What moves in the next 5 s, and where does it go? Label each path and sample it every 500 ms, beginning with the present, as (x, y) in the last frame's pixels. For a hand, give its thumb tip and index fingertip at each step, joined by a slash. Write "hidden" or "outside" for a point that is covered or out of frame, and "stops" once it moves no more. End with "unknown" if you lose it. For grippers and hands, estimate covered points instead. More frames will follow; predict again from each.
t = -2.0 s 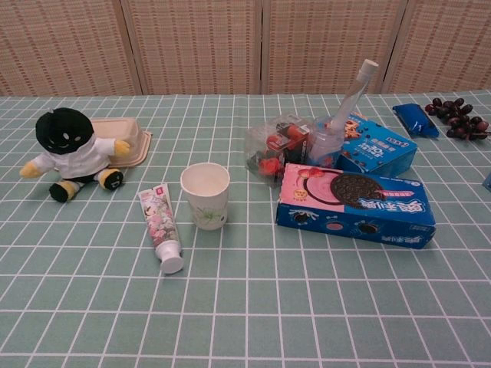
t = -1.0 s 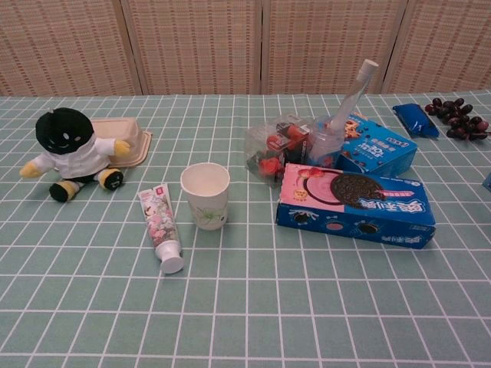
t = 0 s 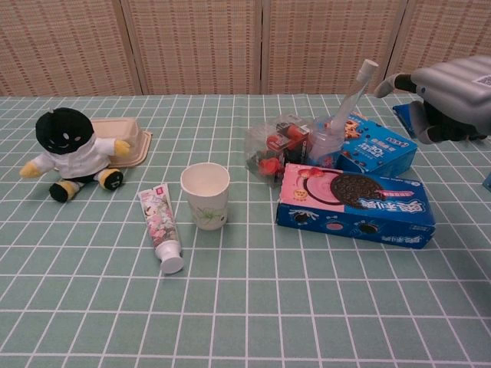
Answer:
clear test tube with white cap: (344, 110) (339, 109) (336, 108) (338, 108) (338, 108) (330, 108) stops
right robot hand: (414, 106)/(377, 94) (386, 112)/(352, 103) (376, 115)/(341, 105) (387, 115)/(353, 106) (382, 115)/(350, 106) (370, 108)/(340, 100) (367, 107)/(339, 89) (377, 123)/(356, 67) (373, 98)/(375, 53) (343, 107)/(346, 77) (319, 113)/(321, 90)

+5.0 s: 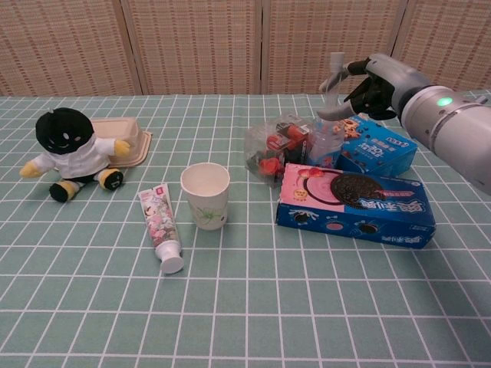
clear test tube with white cap: (330, 107) (329, 107) (330, 92) (326, 62) (313, 38) (328, 63) (313, 51) (336, 66) (327, 73) (343, 78) (328, 81)
right robot hand: (319, 113)/(321, 90) (320, 105)/(316, 103) (321, 88)/(315, 86) (321, 46)/(313, 43) (318, 7)/(306, 5) (321, 49)/(310, 47) (315, 25)/(299, 23) (331, 55)/(318, 52) (325, 53)/(311, 51) (335, 77)/(322, 74) (323, 76)/(309, 74)

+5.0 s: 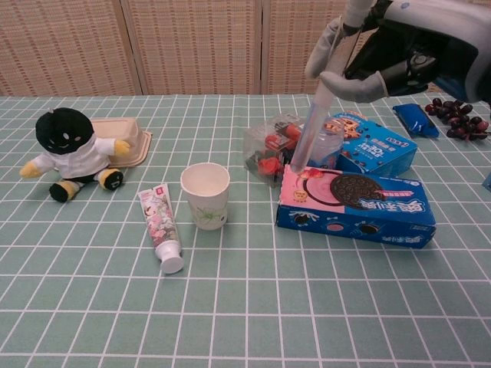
clear test tube with white cap: (328, 81) (344, 78) (343, 77) (353, 77) (344, 72) (353, 47) (360, 45) (345, 64) (340, 81) (338, 99) (337, 111)
right robot hand: (323, 76)/(309, 74) (336, 80)/(323, 77) (335, 74)/(322, 71) (343, 80)/(331, 77) (337, 69)/(325, 66) (349, 32)/(339, 30) (357, 30)/(348, 27) (341, 50)/(333, 46) (335, 77)/(326, 74) (332, 97)/(324, 94) (331, 109)/(323, 99)

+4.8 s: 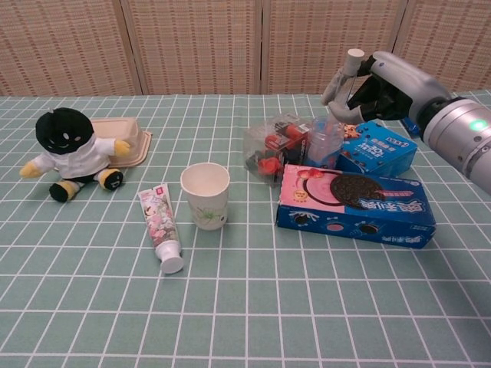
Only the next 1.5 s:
clear test tube with white cap: (338, 107) (337, 117) stops
right robot hand: (331, 105)/(324, 102) (331, 114)/(323, 94) (397, 116)/(384, 55) (450, 117)/(432, 24)

